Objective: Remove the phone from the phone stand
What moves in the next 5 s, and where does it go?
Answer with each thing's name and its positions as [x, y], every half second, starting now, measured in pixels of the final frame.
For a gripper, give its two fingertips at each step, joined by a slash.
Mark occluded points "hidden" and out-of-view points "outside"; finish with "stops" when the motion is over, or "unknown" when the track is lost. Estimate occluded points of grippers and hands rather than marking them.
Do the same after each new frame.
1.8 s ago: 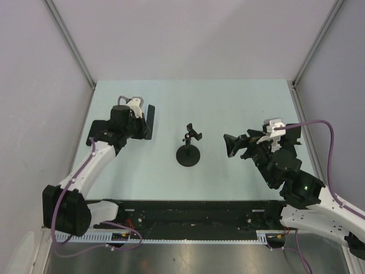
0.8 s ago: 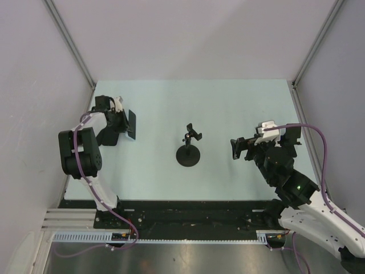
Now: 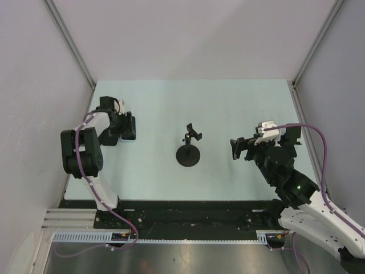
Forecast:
robot's left gripper: [122, 136]/[135, 133] [123, 135]/[140, 135] [123, 136]/[139, 136] [124, 138]/[135, 138] [124, 140]/[136, 140] [127, 117]/[144, 119] [127, 119]/[144, 120] [129, 120]/[142, 121] [127, 120]/[140, 121] [124, 122]/[137, 122] [120, 119]/[137, 119]

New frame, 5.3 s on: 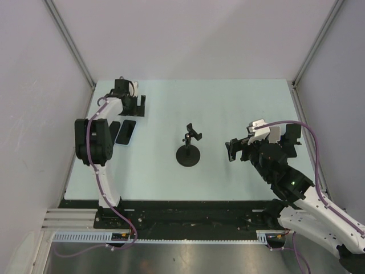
robot's left gripper: [127, 115]/[144, 116] [134, 118]/[147, 120] [132, 119]/[142, 121] [126, 121]/[140, 124] [122, 130]/[137, 134] [116, 134]/[131, 138] [117, 130]/[135, 132] [127, 118]/[147, 119] [117, 131]/[138, 132] [116, 133]/[136, 134] [117, 135]/[137, 136]
robot's right gripper: [227, 142]/[248, 135] [227, 143]/[248, 135] [226, 143]/[247, 135] [226, 143]/[247, 136] [226, 143]/[247, 136] [225, 143]/[246, 136] [218, 146]/[237, 136] [198, 151]/[211, 137] [195, 147]/[204, 133] [195, 145]/[198, 141] [193, 148]/[193, 148]

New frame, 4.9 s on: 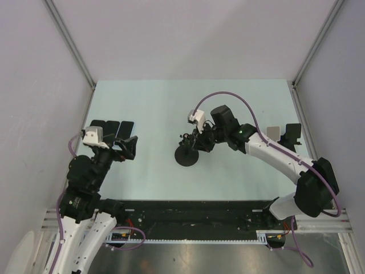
black round-base phone stand: [188, 149] [187, 151] [187, 152] [192, 151] [222, 143] [248, 139] stops
robot's left gripper: [116, 134]/[136, 136] [123, 136]/[142, 140] [126, 137]/[144, 142] [124, 137]/[143, 141] [118, 136]/[138, 139] [114, 138]/[134, 138] [114, 138]/[133, 138] [113, 138]/[132, 138] [91, 133]/[114, 133] [69, 134]/[94, 130] [70, 137]/[95, 131]
robot's right gripper: [193, 147]/[193, 147] [192, 150]/[192, 150] [188, 151]/[192, 146] [189, 149]/[190, 148] [219, 135]/[219, 135] [249, 133]/[249, 133] [250, 135]/[251, 135] [243, 132]/[259, 131] [276, 126]/[302, 129] [307, 141]/[334, 150] [299, 142]/[326, 150]

